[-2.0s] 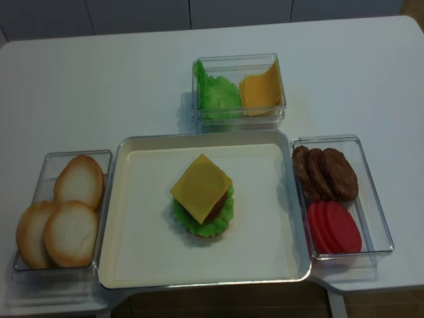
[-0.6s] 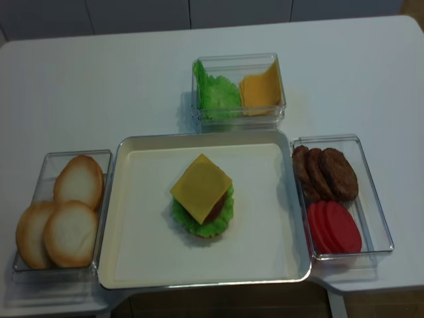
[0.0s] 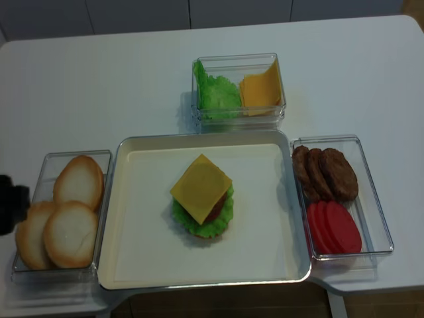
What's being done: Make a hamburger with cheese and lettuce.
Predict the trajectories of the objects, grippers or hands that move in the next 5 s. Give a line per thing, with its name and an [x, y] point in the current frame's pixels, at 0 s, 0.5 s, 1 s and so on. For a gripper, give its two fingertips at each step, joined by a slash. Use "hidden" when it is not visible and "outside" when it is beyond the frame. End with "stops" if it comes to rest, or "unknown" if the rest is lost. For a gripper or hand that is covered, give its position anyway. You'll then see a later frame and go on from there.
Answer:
sesame top bun: [41, 235] [41, 235] [41, 235] [41, 235] [39, 235] [40, 235] [34, 220] [19, 190] [47, 161] [102, 152] [142, 154]
black gripper: [26, 213]/[8, 229] [27, 210]/[5, 214] [32, 217]/[9, 222] [38, 224]/[13, 229] [33, 225]/[16, 229] [32, 225]/[16, 229] [25, 209]/[9, 213] [7, 176]/[0, 187] [45, 149]/[24, 174] [109, 148]/[73, 170] [146, 155]/[123, 158]

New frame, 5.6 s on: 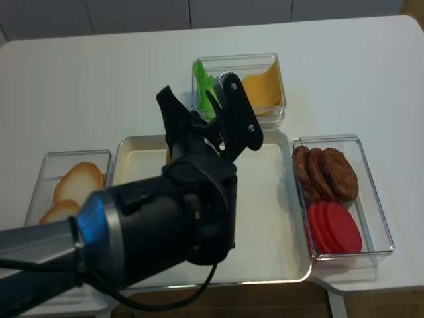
sesame top bun: [192, 156] [194, 158] [195, 160] [197, 163] [197, 164] [198, 161] [197, 165] [195, 164] [198, 169] [198, 169] [194, 168]
black gripper: [193, 163]/[185, 143] [195, 165]/[187, 145] [197, 168]/[189, 148] [198, 170]/[190, 150] [198, 171]/[190, 151] [199, 168]/[191, 148] [198, 172]/[190, 152] [197, 171]/[189, 151] [200, 176]/[192, 156] [200, 176]/[192, 156] [196, 175]/[188, 155]

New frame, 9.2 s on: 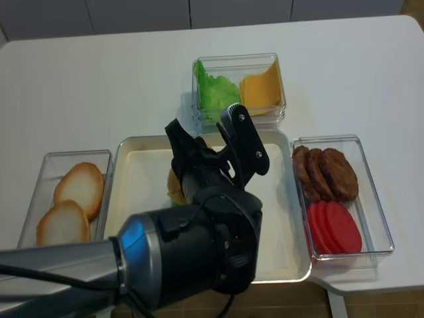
sesame top bun: [193, 174] [195, 176] stops
black gripper: [197, 182]/[189, 162] [199, 185]/[191, 165] [204, 189]/[195, 169] [207, 190]/[198, 170] [209, 190]/[199, 169] [211, 190]/[198, 167] [211, 190]/[196, 165] [209, 174]/[187, 159] [152, 147]/[135, 152] [79, 118]/[68, 136] [24, 153]/[15, 173]

